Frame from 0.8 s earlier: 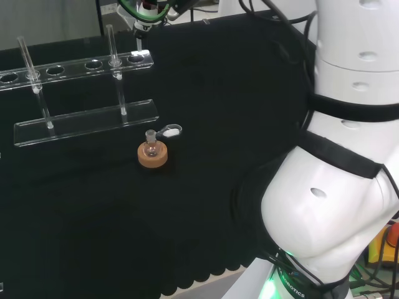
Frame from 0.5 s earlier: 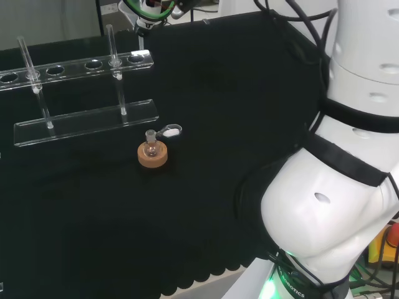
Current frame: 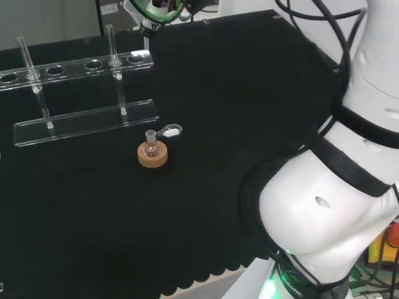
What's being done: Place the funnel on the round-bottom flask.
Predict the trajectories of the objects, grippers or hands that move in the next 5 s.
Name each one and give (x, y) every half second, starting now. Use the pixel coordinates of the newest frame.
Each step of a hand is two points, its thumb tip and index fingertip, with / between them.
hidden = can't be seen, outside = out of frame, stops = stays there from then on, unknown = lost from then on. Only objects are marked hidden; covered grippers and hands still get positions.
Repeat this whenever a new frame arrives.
translucent plastic funnel: (144, 15) (157, 51) (160, 72) (152, 89) (146, 98) (145, 106) (146, 106) (147, 106) (147, 107) (147, 109) (147, 112)
five-fingered robot hand: (147, 33)/(152, 26) (160, 69)/(164, 60) (161, 90)/(166, 80) (154, 107)/(158, 96) (148, 115)/(153, 105) (147, 121)/(152, 111) (148, 121)/(154, 111) (148, 121)/(154, 112) (148, 122)/(154, 113) (148, 124)/(154, 114) (148, 126)/(153, 117)

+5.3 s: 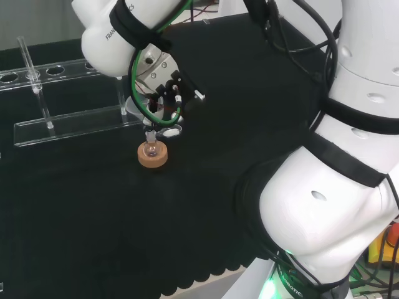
translucent plastic funnel: (147, 114) (147, 116) (148, 119) (148, 120) (147, 121) (148, 122) (150, 123) stops
five-fingered robot hand: (148, 128)/(153, 119) (148, 130)/(153, 121) (149, 132)/(154, 123) (149, 134)/(154, 124) (149, 135)/(154, 125) (150, 136)/(155, 126) (150, 137)/(157, 125) (148, 136)/(156, 119) (147, 131)/(153, 104) (151, 118)/(149, 79) (153, 110)/(147, 65)

